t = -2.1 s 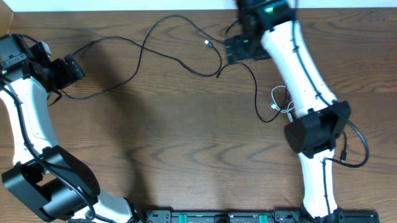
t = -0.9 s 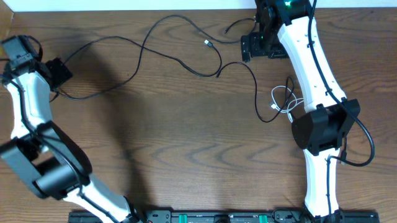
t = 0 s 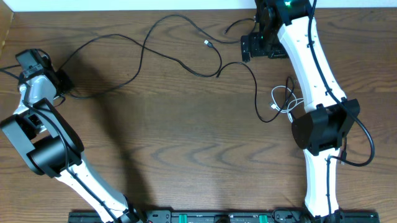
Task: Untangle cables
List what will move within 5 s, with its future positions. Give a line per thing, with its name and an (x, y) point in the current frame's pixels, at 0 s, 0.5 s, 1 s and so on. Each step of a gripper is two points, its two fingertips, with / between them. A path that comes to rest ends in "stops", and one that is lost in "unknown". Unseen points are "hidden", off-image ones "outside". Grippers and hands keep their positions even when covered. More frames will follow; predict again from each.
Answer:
long black cable: (148, 51) (140, 43) (114, 42) (109, 50) (109, 50) (109, 50) (109, 47) (112, 42) stops
robot's left gripper: (59, 87)/(62, 86) outside/(4, 16) (6, 53)/(36, 42) (61, 52)/(85, 44) (128, 66)/(146, 50) (143, 79)/(154, 65) (151, 61)/(151, 60) (138, 43)/(144, 26) (125, 64)/(142, 45) (110, 90)/(140, 70) (93, 130)/(130, 113)
robot's right gripper: (247, 58)/(279, 56) (247, 58)/(279, 56) (247, 58)/(279, 56) (247, 58)/(279, 56) (247, 58)/(279, 56) (247, 58)/(279, 56) (247, 58)/(279, 56) (247, 58)/(279, 56) (247, 58)/(279, 56) (246, 57)/(277, 55) (240, 69)/(272, 69)

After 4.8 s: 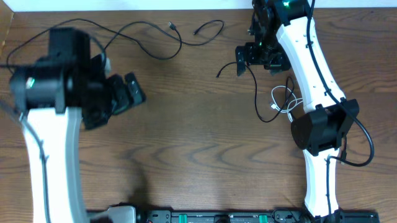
short black cable: (283, 106) (283, 106) (283, 106) (283, 106) (282, 105) (289, 76) (309, 53) (333, 74) (316, 77) (333, 81) (325, 81)
coiled white cable: (297, 109) (297, 109) (297, 109) (297, 109) (297, 109) (292, 80) (290, 39) (332, 75) (298, 76) (315, 96) (350, 119)
robot's left gripper: (110, 114)/(143, 97) (82, 150)/(121, 133) (89, 158)/(127, 141) stops
robot's right gripper: (239, 72)/(270, 72) (269, 69)/(309, 72) (271, 95)/(305, 103) (279, 92)/(294, 98) (285, 89)/(285, 89) (300, 47)/(300, 47) outside (387, 10)/(387, 10) (346, 28)/(346, 28) (372, 28)/(372, 28) (396, 29)/(396, 29)

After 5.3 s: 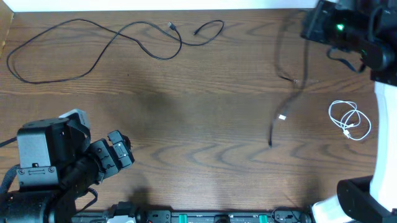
short black cable: (289, 74) (221, 76) (183, 107) hidden hidden (254, 78) (203, 105) stops
robot's left gripper: (89, 158)/(127, 141) (89, 158)/(127, 141) (89, 158)/(127, 141) (89, 158)/(127, 141) (89, 158)/(127, 141) (89, 158)/(127, 141) (89, 158)/(127, 141) (89, 158)/(127, 141) (89, 158)/(127, 141) (90, 159)/(126, 139) (105, 150)/(135, 129)
robot's right gripper: (303, 17)/(303, 17) (231, 35)/(231, 35) (168, 71)/(168, 71) (211, 44)/(211, 44) (293, 6)/(293, 6) (206, 62)/(206, 62) (144, 96)/(164, 80) (223, 63)/(254, 56) (287, 53)/(320, 55) (298, 52)/(332, 56) (298, 52)/(332, 56)

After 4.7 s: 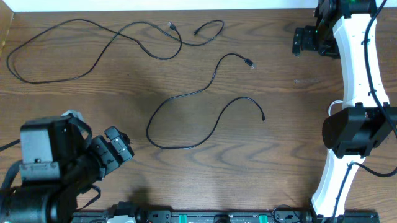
short black cable: (202, 107) (202, 107) (202, 107) (202, 107) (202, 107) (202, 107) (202, 107) (201, 104) (199, 96) (189, 88) (154, 87)
robot's left gripper: (91, 160)/(125, 138) (110, 145)/(140, 125) (128, 140)/(153, 128) (135, 146)/(160, 135) (133, 139)/(158, 128) (131, 138)/(155, 127) (134, 136)/(155, 128) (137, 133)/(150, 128) (142, 129)/(143, 128) (135, 93)/(136, 93) (85, 92)/(86, 92)

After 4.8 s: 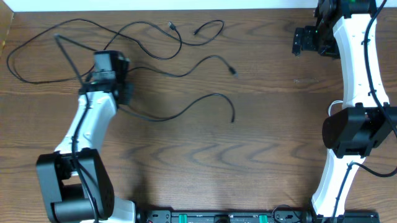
short black cable: (176, 90) (121, 82) (87, 90) (76, 94) stops
robot's left gripper: (109, 90)/(110, 90) (48, 83)/(49, 83) outside/(8, 89) (2, 101)/(35, 91) (63, 66)/(93, 60) (146, 90)/(169, 77) (166, 135)/(193, 126) (172, 153)/(201, 150) (175, 145)/(205, 146) (165, 139)/(195, 140) (165, 139)/(195, 140)
robot's right gripper: (298, 52)/(332, 56) (298, 52)/(332, 56) (298, 52)/(332, 56) (298, 52)/(332, 56) (298, 52)/(332, 56) (298, 52)/(332, 56) (298, 52)/(332, 56) (281, 56)/(308, 64) (321, 60)/(351, 74) (351, 94)/(382, 113) (349, 109)/(367, 121)

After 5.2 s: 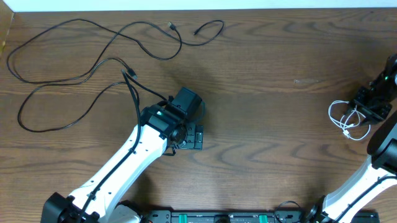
coiled white cable: (349, 120) (357, 107) (345, 37) (287, 55) (289, 59) (267, 60) (258, 80) (265, 109) stops
robot's left gripper: (165, 139)/(195, 140) (165, 139)/(195, 140) (165, 139)/(195, 140) (165, 139)/(195, 140) (165, 139)/(195, 140) (165, 139)/(195, 140) (165, 139)/(195, 140) (166, 140)/(197, 141) (210, 128)/(238, 131) (241, 98)/(269, 98) (261, 107)/(276, 105)
robot's right gripper: (348, 114)/(361, 123) (363, 93)/(363, 93) (353, 37)/(353, 37) (274, 45)/(274, 45) (261, 51)/(261, 51) (263, 47)/(263, 47) (265, 53)/(267, 53) (254, 57)/(275, 58) (309, 48)/(347, 59) (318, 48)/(356, 60) (318, 48)/(356, 60)

